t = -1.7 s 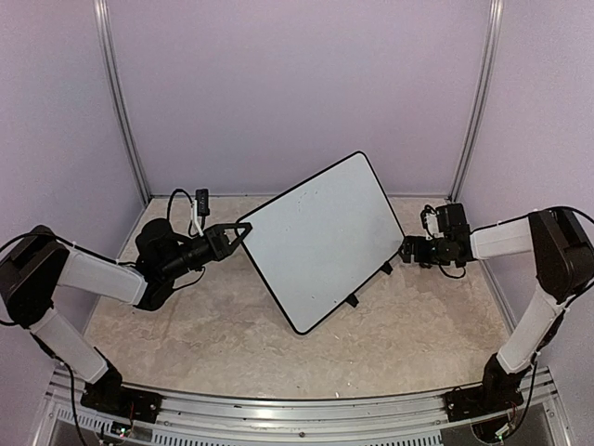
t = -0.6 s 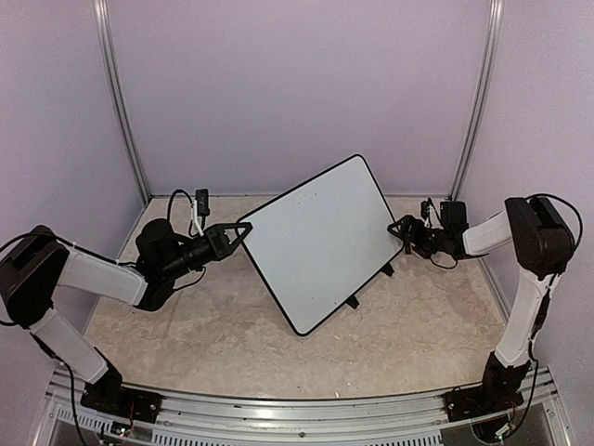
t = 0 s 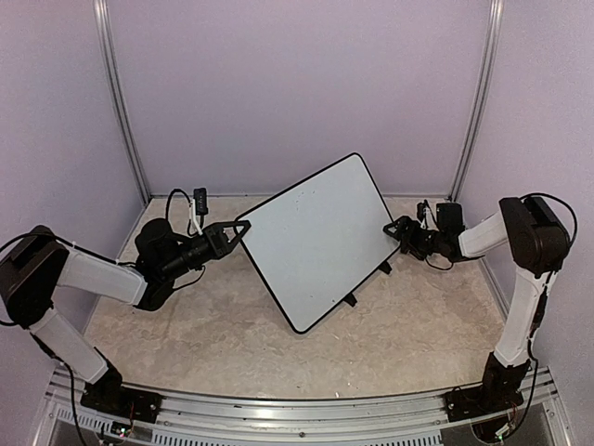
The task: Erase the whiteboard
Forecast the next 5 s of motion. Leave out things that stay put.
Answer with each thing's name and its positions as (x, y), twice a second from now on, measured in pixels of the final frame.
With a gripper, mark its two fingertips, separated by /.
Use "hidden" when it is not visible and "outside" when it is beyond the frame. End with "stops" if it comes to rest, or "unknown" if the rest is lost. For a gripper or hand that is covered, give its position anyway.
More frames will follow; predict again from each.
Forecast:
yellow and black eraser: (407, 242) (405, 243) (403, 243) (402, 243) (402, 243) (401, 243) (401, 243) (402, 242) (403, 242) (410, 244) (420, 248)
robot's right gripper: (384, 228)/(400, 244) (382, 230)/(402, 244) (389, 212)/(410, 224) (394, 219)/(415, 225) (399, 243)/(412, 246) (398, 246)/(408, 247) (405, 241)/(413, 242) (401, 240)/(415, 242) (398, 241)/(408, 243) (408, 240)/(414, 242) (412, 245)/(425, 248)

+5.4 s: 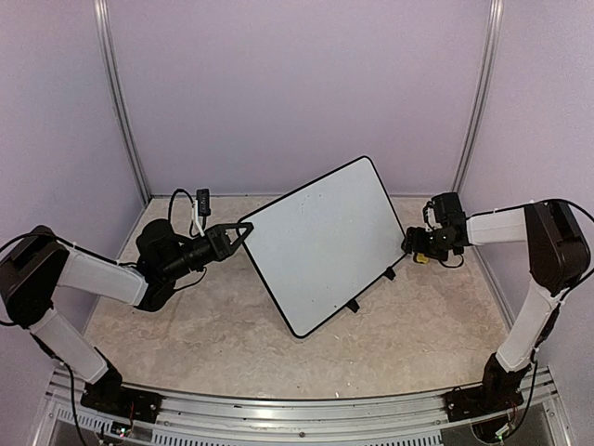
black-framed whiteboard: (328, 242) (326, 243) (326, 243) (325, 242) (325, 243) (325, 243) (325, 241) (327, 232) (336, 217) stops
robot's left gripper: (251, 226)/(251, 226) (250, 225)/(251, 225) (250, 226)/(251, 225) (250, 226)/(251, 226) (251, 226)/(254, 226) (249, 225)/(256, 224) (249, 225)/(255, 224) (240, 221)/(252, 217) (227, 221)/(243, 213) (238, 218)/(242, 215) (252, 223)/(255, 222)
robot's right gripper: (403, 245)/(427, 251) (392, 246)/(414, 255) (399, 211)/(421, 220) (391, 236)/(413, 237) (389, 268)/(408, 265) (383, 274)/(400, 270) (386, 271)/(391, 269) stops

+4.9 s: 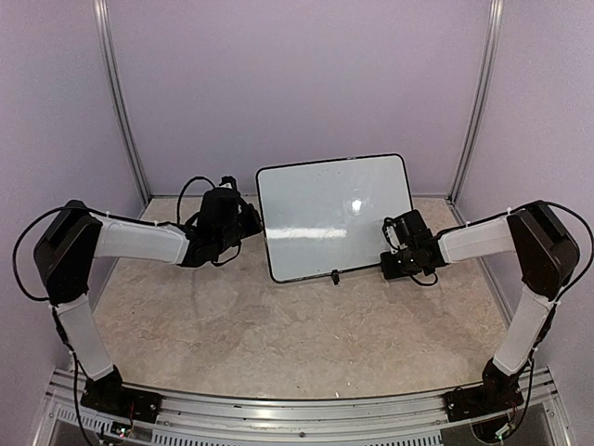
black-framed whiteboard: (336, 216) (336, 216) (339, 215) (345, 214) (346, 214) (344, 202) (370, 195) (416, 199) (423, 202) stops
yellow and black eraser: hidden hidden hidden hidden hidden (417, 256) (419, 256) hidden hidden (440, 266) (440, 266)
robot's left gripper: (252, 215)/(255, 213) (258, 234)/(261, 233) (265, 235)/(267, 234) (273, 234)/(276, 233) (263, 242)/(273, 239) (251, 244)/(263, 240) (240, 245)/(252, 241) stops
robot's right gripper: (386, 268)/(389, 267) (386, 267)/(389, 267) (386, 267)/(389, 267) (385, 267)/(388, 267) (385, 267)/(388, 266) (382, 254)/(384, 253) (394, 252)/(397, 253) (425, 256)/(427, 257) (427, 258)/(430, 260) (424, 260)/(432, 264) (413, 266)/(426, 273)

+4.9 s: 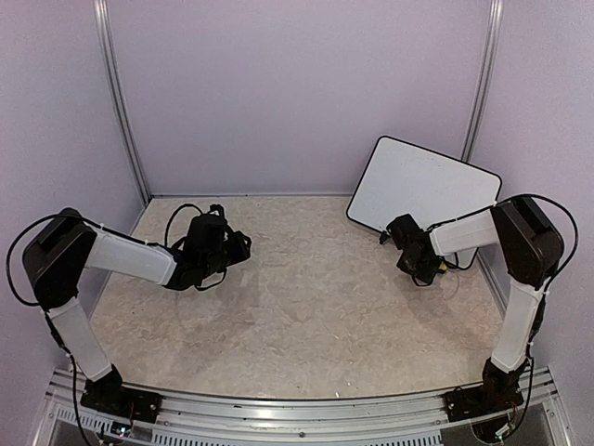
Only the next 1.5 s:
robot's left gripper: (236, 245)/(248, 240) (227, 246)/(249, 239) (213, 239)/(245, 231) (177, 238)/(207, 230)
robot's right gripper: (415, 265)/(427, 272) (386, 262)/(416, 273) (340, 255)/(377, 246) (351, 253)/(384, 235)

